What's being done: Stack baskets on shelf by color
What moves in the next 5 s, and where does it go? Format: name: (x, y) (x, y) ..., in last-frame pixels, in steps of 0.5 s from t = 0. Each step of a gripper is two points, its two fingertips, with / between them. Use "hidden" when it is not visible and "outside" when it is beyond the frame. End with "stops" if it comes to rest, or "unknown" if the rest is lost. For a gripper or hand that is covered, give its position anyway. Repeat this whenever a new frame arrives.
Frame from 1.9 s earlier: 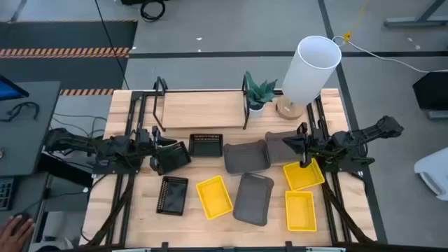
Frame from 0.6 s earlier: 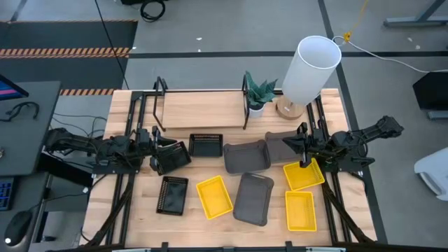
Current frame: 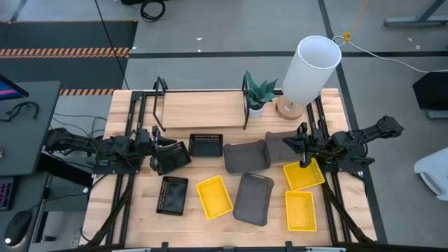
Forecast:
robot's left gripper: (178, 142)/(178, 147) (176, 141)/(176, 145) (177, 163)/(176, 168) (168, 185)/(167, 190) (172, 208)/(169, 215) (175, 204)/(172, 217) (175, 210)/(173, 220) (183, 199)/(186, 207) (182, 196)/(186, 206) (181, 195)/(184, 202) (174, 208)/(174, 210)

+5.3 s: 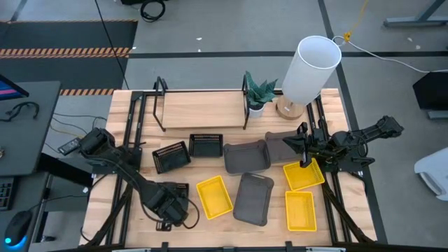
black plastic basket: (171, 195) (171, 194) (171, 190) (171, 181) (171, 171) (172, 166) (172, 162) (172, 158) stops
robot's left gripper: (171, 208)/(171, 213) (173, 203)/(172, 211) (176, 201)/(175, 205) (173, 202)/(173, 202) (174, 181)/(174, 182) (174, 164)/(174, 165) (176, 165)/(177, 168) (175, 167)/(176, 175) (173, 165)/(174, 173) (172, 168)/(172, 169) (169, 166)/(169, 167)

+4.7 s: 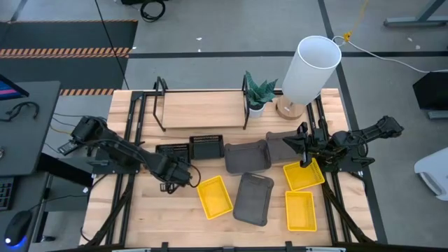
black plastic basket: (173, 156) (169, 157) (177, 149) (194, 145) (202, 144) (203, 148) (203, 150) (199, 151) (188, 153) (186, 154) (185, 155)
black plastic basket: (173, 157) (169, 157) (177, 150) (194, 145) (202, 145) (203, 148) (203, 150) (199, 151) (188, 153) (186, 154) (185, 155)
black plastic basket: (207, 147) (204, 148) (206, 148) (206, 148) (206, 148) (204, 149) (203, 150) (199, 151) (188, 153) (186, 154) (185, 155)
robot's left gripper: (171, 168)/(171, 168) (167, 169)/(167, 169) (176, 161)/(176, 161) (197, 157)/(197, 157) (201, 157)/(201, 158) (201, 159)/(201, 164) (201, 157)/(202, 166) (186, 158)/(184, 164) (172, 153)/(169, 155) (169, 149)/(167, 151) (177, 155)/(174, 163)

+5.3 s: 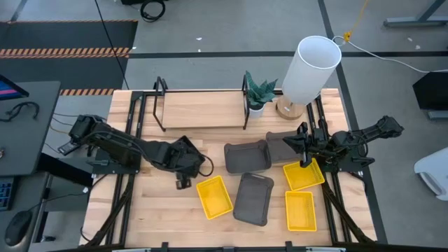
black plastic basket: (185, 155) (185, 155) (185, 154) (186, 153) (187, 151) (184, 148) (181, 145) (178, 140) (178, 130) (177, 119) (176, 112)
black plastic basket: (185, 155) (185, 155) (185, 154) (186, 153) (187, 151) (184, 148) (181, 145) (178, 141) (178, 130) (177, 120) (176, 112)
black plastic basket: (185, 155) (185, 155) (185, 154) (186, 153) (187, 152) (184, 149) (181, 146) (178, 141) (178, 131) (177, 120) (176, 113)
robot's left gripper: (188, 163)/(190, 171) (194, 161)/(198, 170) (197, 165)/(200, 173) (195, 167)/(196, 171) (193, 168)/(193, 169) (186, 170)/(186, 171) (182, 167)/(182, 167) (179, 157)/(179, 157) (182, 143)/(182, 144) (181, 134)/(181, 134) (177, 125)/(177, 126)

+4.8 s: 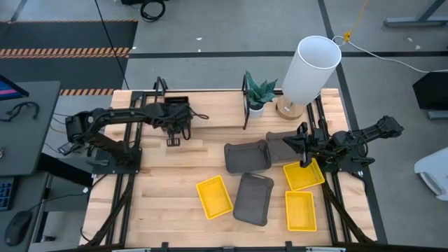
robot's left gripper: (179, 128)/(179, 128) (177, 124)/(177, 125) (172, 124)/(172, 128) (172, 120)/(173, 128) (176, 121)/(175, 130) (179, 122)/(179, 130) (185, 130)/(185, 137) (196, 147)/(197, 153) (212, 160)/(212, 165) (219, 180)/(219, 185) (231, 192)/(227, 198)

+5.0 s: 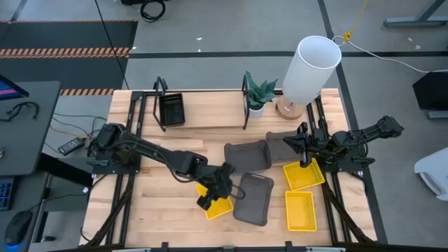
gray plastic basket: (253, 199) (253, 199) (253, 199) (253, 199) (253, 199) (255, 198) (259, 196) (263, 194) (258, 177) (250, 157) (244, 147)
robot's left gripper: (231, 192)/(227, 198) (237, 196)/(232, 198) (239, 193)/(234, 195) (239, 195)/(233, 193) (242, 193)/(234, 191) (242, 192)/(237, 191) (241, 195)/(240, 195) (247, 195)/(247, 195) (242, 166)/(242, 166) (244, 160)/(244, 160) (241, 161)/(241, 161)

